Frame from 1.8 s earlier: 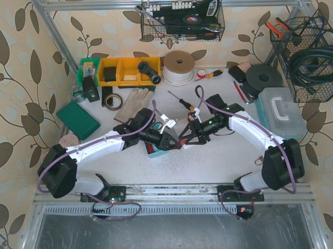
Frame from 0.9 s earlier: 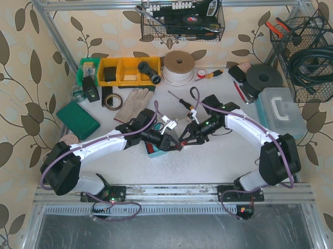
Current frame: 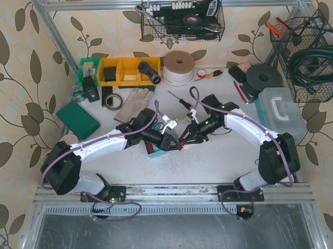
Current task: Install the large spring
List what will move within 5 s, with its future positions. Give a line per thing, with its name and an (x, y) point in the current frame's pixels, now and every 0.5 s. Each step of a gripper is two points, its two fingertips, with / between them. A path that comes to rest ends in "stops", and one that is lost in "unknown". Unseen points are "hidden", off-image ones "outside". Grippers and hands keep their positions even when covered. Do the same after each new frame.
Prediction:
red coil spring: (182, 145) (191, 135) (186, 115) hidden hidden hidden hidden hidden hidden hidden hidden
robot's left gripper: (179, 146)/(182, 148) (162, 135)/(172, 140) (131, 130)/(145, 130) (128, 131)/(145, 130) (129, 131)/(146, 130) (130, 132)/(147, 131) stops
robot's right gripper: (180, 141)/(183, 143) (190, 131)/(195, 131) (186, 112)/(192, 111) (174, 115)/(179, 113) (173, 113)/(178, 111) (174, 117)/(180, 115) (174, 117)/(179, 115) (176, 117)/(181, 115) (178, 117)/(183, 115) (178, 117)/(184, 116) (183, 112)/(194, 111)

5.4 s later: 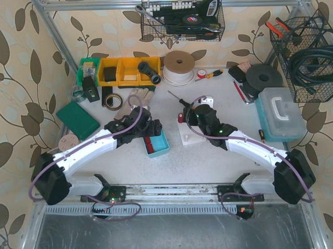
robot's left gripper: (144, 128)/(161, 127) (149, 137)/(161, 135) (146, 138)/(157, 136) (147, 139)/(157, 136) (146, 138)/(156, 135) (147, 137)/(156, 134) (144, 140)/(154, 138) (147, 141)/(156, 139) (148, 140)/(157, 138) (152, 138)/(161, 135) (147, 136)/(156, 132)

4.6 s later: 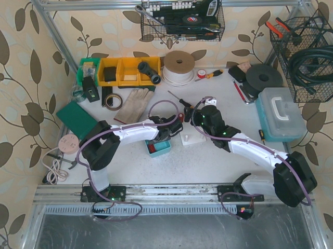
robot's left gripper: (152, 138)/(161, 135) (148, 136)/(157, 132) (148, 137)/(156, 134) (147, 138)/(156, 134) (149, 138)/(154, 135) (149, 134)/(155, 132) (148, 127)/(152, 122) (154, 125)/(156, 120) stops
robot's right gripper: (185, 109)/(203, 111) (185, 109)/(203, 111) (185, 109)/(203, 111) (185, 109)/(203, 111) (184, 109)/(202, 111) (188, 107)/(202, 110) (170, 125)/(181, 120) (160, 135)/(172, 127) (158, 132)/(171, 126) (157, 132)/(170, 127) (155, 131)/(168, 125)

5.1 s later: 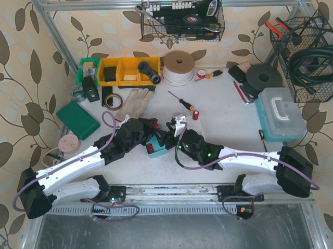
red coil spring: (156, 127) (156, 126) (157, 126) (159, 125) (160, 124) (161, 123) (168, 122) (179, 122) hidden hidden hidden
robot's left gripper: (154, 126)/(156, 120) (155, 126)/(157, 120) (156, 125)/(158, 120) (155, 127)/(158, 119) (154, 127)/(158, 115) (155, 125)/(158, 114) (142, 124)/(153, 111) (136, 129)/(153, 128) stops
robot's right gripper: (154, 130)/(167, 124) (154, 128)/(166, 124) (155, 127)/(160, 125) (156, 127)/(160, 125) (159, 125)/(163, 123) (159, 127)/(162, 125) (168, 126)/(173, 124) (183, 124)/(188, 122) (197, 125)/(202, 123) (203, 127)/(208, 126) (202, 128)/(207, 127)

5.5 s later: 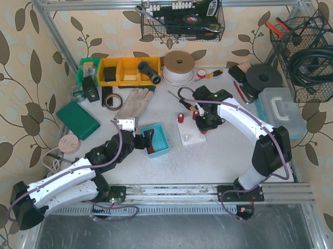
robot's left gripper: (135, 129)/(153, 131) (136, 129)/(154, 131) (136, 129)/(154, 131) (136, 129)/(154, 131) (136, 129)/(154, 131) (135, 129)/(153, 131) (124, 131)/(138, 127) (129, 136)/(142, 134) (121, 143)/(133, 139) (123, 141)/(135, 137) (125, 138)/(138, 135)
robot's right gripper: (202, 130)/(207, 129) (201, 131)/(206, 130) (200, 134)/(205, 133) (200, 131)/(207, 130) (199, 132)/(206, 130) (195, 128)/(211, 125) (178, 125)/(191, 121) (156, 133)/(167, 129) (149, 142)/(157, 138) (148, 148)/(156, 145) (150, 149)/(158, 146)

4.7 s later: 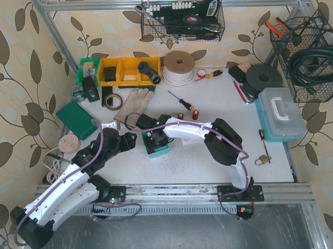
red coil spring: (150, 148) (155, 147) (157, 144) (158, 130) (165, 114) (172, 109) stops
robot's left gripper: (123, 140)/(136, 136) (125, 137)/(137, 134) (125, 137)/(137, 134) (128, 135)/(140, 133) (147, 123)/(155, 120) (164, 117)/(169, 110) (169, 118)/(174, 111) (172, 116)/(175, 111) (173, 117)/(175, 113) stops
robot's right gripper: (148, 149)/(157, 146) (151, 148)/(158, 145) (154, 144)/(159, 142) (151, 121)/(155, 121) (164, 110)/(168, 112) (170, 103)/(173, 106) (170, 104)/(173, 106) stops

